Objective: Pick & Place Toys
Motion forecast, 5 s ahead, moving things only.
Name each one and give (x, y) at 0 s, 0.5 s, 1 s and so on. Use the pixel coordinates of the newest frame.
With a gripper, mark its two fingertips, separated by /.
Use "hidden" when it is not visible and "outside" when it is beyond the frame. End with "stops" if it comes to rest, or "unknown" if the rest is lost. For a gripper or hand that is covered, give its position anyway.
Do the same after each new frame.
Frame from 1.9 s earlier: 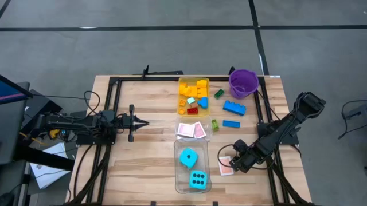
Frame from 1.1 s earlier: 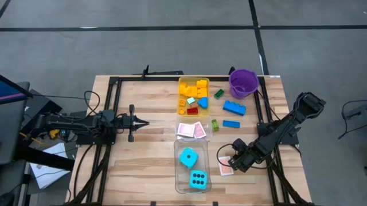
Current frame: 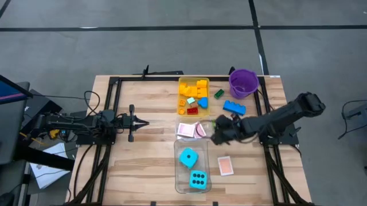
small dark green brick: hidden (203, 105) (201, 96) (194, 104) (194, 105) hidden hidden hidden (196, 108) stops
robot's right gripper: (215, 128)/(218, 124) (200, 104)/(204, 101) (198, 97)/(201, 94) (192, 102)/(195, 99) (192, 102)/(195, 98) (191, 102)/(195, 98) (191, 102)/(195, 98) (204, 105)/(209, 101) (220, 115)/(226, 112) (221, 120)/(226, 117) (216, 124)/(222, 122)

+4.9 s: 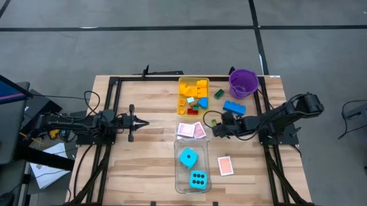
lime green brick: (215, 125) (215, 125) (217, 125) (222, 126) (224, 126) (223, 127) (222, 127) (222, 123) (221, 119) (220, 115) (204, 97)
robot's right gripper: (217, 124)/(222, 122) (215, 124)/(221, 122) (216, 125)/(222, 122) (224, 127)/(230, 124) (221, 128)/(226, 125) (219, 128)/(227, 124) (220, 129)/(227, 125) (221, 128)/(225, 126) (220, 127)/(224, 125) (217, 117)/(220, 114) (204, 98)/(207, 95)

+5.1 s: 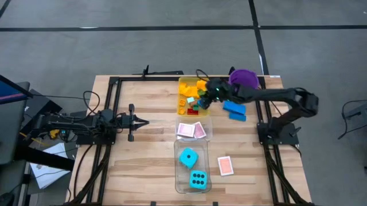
lime green brick: (201, 93) (193, 97) (196, 102) (197, 104) stops
robot's right gripper: (200, 97)/(203, 94) (192, 100)/(194, 96) (197, 104)/(199, 101) (197, 106)/(201, 101) (201, 96)/(206, 92) (215, 106)/(220, 102) (226, 114)/(233, 111) (238, 114)/(239, 114) (235, 108)/(235, 108) (235, 105)/(235, 105) (237, 105)/(237, 105)

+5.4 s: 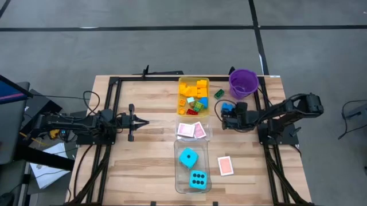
large blue block: (232, 109) (228, 120) (237, 126) stops
robot's right gripper: (234, 109)/(234, 109) (231, 118)/(231, 118) (236, 122)/(236, 122) (235, 123)/(240, 120) (231, 128)/(237, 116) (237, 132)/(238, 118) (235, 131)/(236, 118) (234, 131)/(234, 118) (233, 130)/(234, 119) (234, 129)/(235, 120) (235, 126)/(236, 121)

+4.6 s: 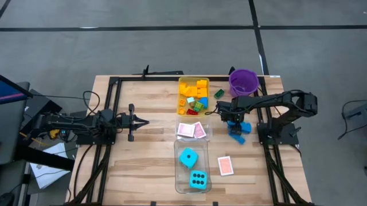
large blue block: (239, 126) (239, 125) (238, 125) (238, 125) (238, 125) (238, 125) (240, 126) (239, 124) (226, 113) (206, 96) (195, 97)
robot's right gripper: (234, 128)/(235, 120) (235, 125)/(235, 121) (234, 121)/(235, 119) (231, 125)/(237, 119) (230, 128)/(240, 119) (231, 127)/(240, 118) (233, 127)/(239, 121) (234, 127)/(240, 121) (222, 115)/(228, 110) (202, 95)/(207, 91) (187, 96)/(191, 90)

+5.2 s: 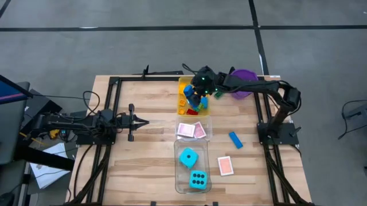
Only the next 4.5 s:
large blue block: (192, 97) (192, 101) (190, 100) (190, 102) (190, 105) stops
robot's right gripper: (187, 97)/(191, 91) (187, 102)/(191, 95) (186, 101)/(190, 95) (186, 101)/(192, 93) (194, 102)/(200, 95) (210, 123)/(219, 114) (228, 136)/(238, 128) (231, 135)/(241, 129) (232, 141)/(241, 135) (233, 143)/(242, 138)

